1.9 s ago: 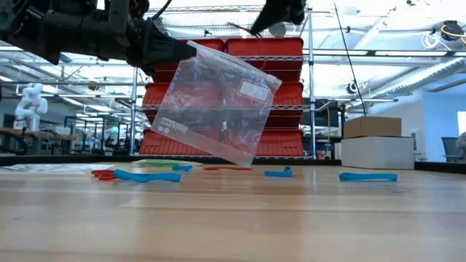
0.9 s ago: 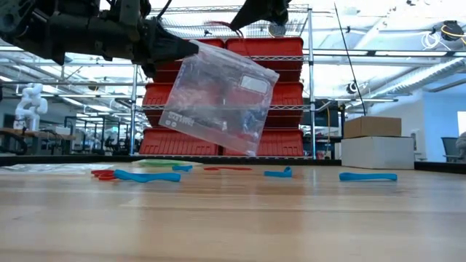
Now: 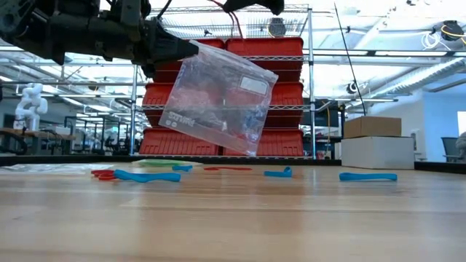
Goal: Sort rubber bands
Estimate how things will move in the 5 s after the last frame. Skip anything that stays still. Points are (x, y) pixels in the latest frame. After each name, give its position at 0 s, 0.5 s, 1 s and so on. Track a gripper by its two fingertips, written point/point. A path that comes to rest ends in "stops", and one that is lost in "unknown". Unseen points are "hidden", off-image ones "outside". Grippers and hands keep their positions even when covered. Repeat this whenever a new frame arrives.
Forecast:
clear zip bag: (219, 97) (219, 97) (219, 97) (219, 97) (219, 97) (221, 96) (219, 96) (204, 95) (187, 90) (180, 87) (178, 86)
red rubber band: (230, 14) (223, 18) (222, 17) (222, 26) (227, 56) (225, 75) (213, 98) (191, 111) (169, 104) (163, 101) hidden
robot's left gripper: (199, 50)/(199, 50) (199, 50)/(199, 50) (199, 50)/(199, 50) (199, 50)/(199, 50) (199, 50)/(199, 50) (199, 50)/(199, 50) (199, 50)/(199, 50) (188, 47)/(188, 47) (166, 40)/(166, 40) (163, 44)/(163, 44) (162, 43)/(162, 43)
robot's right gripper: (224, 8)/(224, 8) (224, 14)/(224, 14) (222, 12)/(222, 12) (223, 21)/(223, 21) (227, 52)/(227, 52) (237, 62)/(237, 62) (243, 45)/(246, 50) (233, 53)/(235, 61) (156, 105)/(168, 112) (106, 145)/(126, 148) (103, 172)/(120, 172)

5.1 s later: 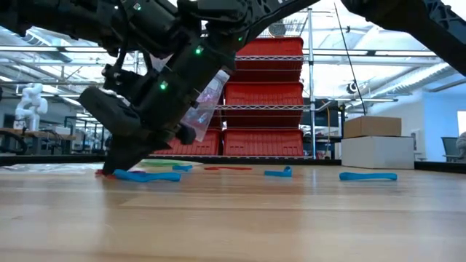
red rubber band: (116, 174) (124, 113) (156, 60) (192, 16) (194, 18) (195, 20) (195, 21) (195, 22) (196, 20) (197, 32) (196, 40)
robot's left gripper: (162, 44)/(162, 43) (159, 37)/(159, 37) (160, 34)/(160, 34) (160, 35)/(160, 35) (160, 34)/(160, 34) (160, 37)/(160, 37) (159, 41)/(159, 41) (159, 42)/(159, 42) (159, 42)/(159, 42) (159, 39)/(159, 39) (159, 30)/(159, 30)
robot's right gripper: (108, 172)/(117, 172) (109, 119)/(109, 119) (161, 7)/(161, 7) (195, 7)/(195, 7) (197, 9)/(197, 9) (200, 6)/(200, 6) (200, 3)/(200, 3) (202, 4)/(202, 4) (201, 1)/(201, 1) (205, 16)/(205, 16) (198, 37)/(198, 37)

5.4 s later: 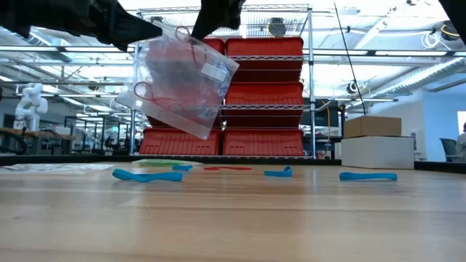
clear zip bag: (180, 80) (182, 83) (180, 87) (172, 84) (162, 76) (160, 77) stops
red rubber band: (158, 98) (159, 100) (159, 106) (151, 103) (143, 95) stops
red rubber band: (195, 44) (194, 61) (181, 102) (175, 106) (169, 99) stops
red rubber band: (228, 169) (228, 169) (228, 169) (228, 169) (228, 169) (228, 169) (229, 169) (232, 169) (235, 168) (239, 168) (243, 169)
robot's left gripper: (161, 32)/(161, 32) (166, 34)/(166, 34) (166, 41)/(166, 41) (155, 39)/(155, 39) (144, 34)/(144, 34) stops
robot's right gripper: (192, 41)/(192, 41) (186, 49)/(188, 51) (192, 0)/(196, 8) (235, 60)/(236, 65) (215, 132)/(223, 134) (208, 155)/(212, 155) (209, 168)/(210, 167) (230, 171)/(230, 171) (244, 175)/(244, 175) (252, 169)/(254, 168) (231, 153)/(237, 153)

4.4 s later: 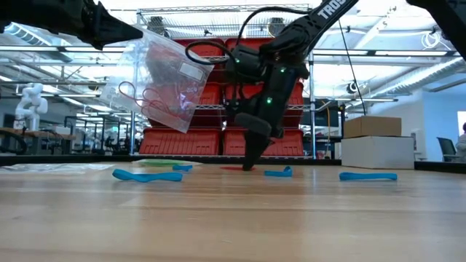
red rubber band: (238, 168) (243, 169) (243, 169) (239, 156) (234, 143) (229, 130) (181, 22) (181, 31) (172, 40) (174, 42) (172, 62)
robot's right gripper: (248, 172)/(250, 171) (239, 157)/(244, 157) (230, 161)/(240, 158) (235, 176)/(243, 173) (246, 180)/(247, 180) (229, 128)/(229, 128) (185, 22)/(185, 22) (185, 26)/(185, 26) (179, 38)/(179, 38) (177, 38)/(177, 38) (174, 46)/(174, 47)

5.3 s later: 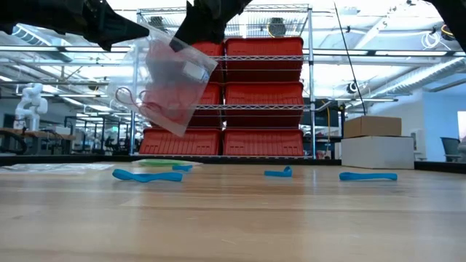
clear zip bag: (162, 79) (168, 94) (190, 110) (237, 125) (269, 152) (275, 167) (278, 165) (275, 153) (256, 129) (247, 110) (246, 110)
red rubber band: (140, 101) (144, 116) (173, 128) (225, 142) (251, 160) (253, 167) (254, 167) (248, 163) (232, 151) (223, 138) (222, 137)
red rubber band: (166, 103) (171, 119) (191, 132) (236, 146) (260, 161) (260, 167) (261, 167) (255, 162) (238, 146) (227, 131) (226, 130)
red rubber band: (166, 89) (166, 110) (184, 124) (230, 138) (255, 158) (257, 167) (258, 166) (251, 160) (231, 141) (218, 124) (217, 124)
blue rubber band: (182, 168) (182, 168) (186, 168) (195, 168) (200, 168) stops
robot's left gripper: (150, 35)/(150, 35) (154, 48)/(154, 48) (180, 72)/(180, 72) (240, 84)/(240, 84) (261, 100)/(265, 100) (233, 88)/(237, 84) (218, 92)/(221, 85) (205, 88)/(206, 78) (211, 81)/(208, 73) (219, 63)/(214, 53) (220, 66)/(218, 60)
robot's right gripper: (172, 45)/(174, 48) (218, 33)/(219, 35) (283, 77)/(283, 77) (302, 103)/(302, 103) (313, 111)/(314, 111) (306, 147)/(317, 152) (299, 164)/(313, 170) (279, 140)/(279, 140) (250, 83)/(250, 83) (244, 65)/(244, 65) (242, 63)/(242, 63)

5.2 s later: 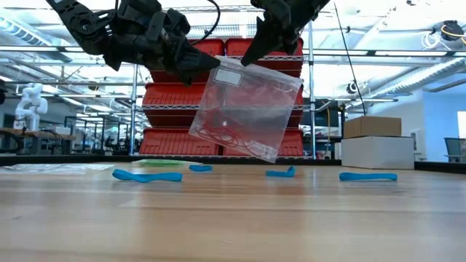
clear zip bag: (246, 109) (242, 110) (243, 110) (240, 113) (236, 115) (234, 117) (235, 117) (233, 119) (231, 128) (234, 143) (237, 158)
red rubber band: (221, 137) (218, 136) (218, 136) (215, 138) (212, 140) (210, 141) (211, 142) (210, 143) (210, 146) (218, 154) (226, 161)
red rubber band: (226, 130) (222, 130) (222, 130) (218, 131) (215, 132) (213, 133) (214, 133) (213, 135) (214, 141) (223, 151) (233, 161)
red rubber band: (216, 124) (213, 123) (213, 123) (210, 125) (206, 126) (205, 127) (206, 127) (204, 129) (205, 137) (216, 148) (227, 159)
robot's left gripper: (219, 63)/(219, 62) (219, 63)/(219, 63) (219, 62)/(219, 62) (219, 62)/(219, 62) (219, 64)/(219, 64) (220, 65)/(220, 65) (220, 65)/(220, 65) (220, 66)/(220, 66) (222, 87)/(222, 87) (230, 116)/(230, 116) (221, 123)/(225, 123)
robot's right gripper: (242, 63)/(242, 63) (231, 48)/(234, 52) (223, 55)/(226, 59) (222, 58)/(222, 58) (240, 75)/(240, 75) (271, 93)/(271, 94) (285, 101)/(285, 101) (288, 103)/(288, 103) (285, 100)/(287, 101) (285, 100)/(287, 101) (280, 97)/(283, 99)

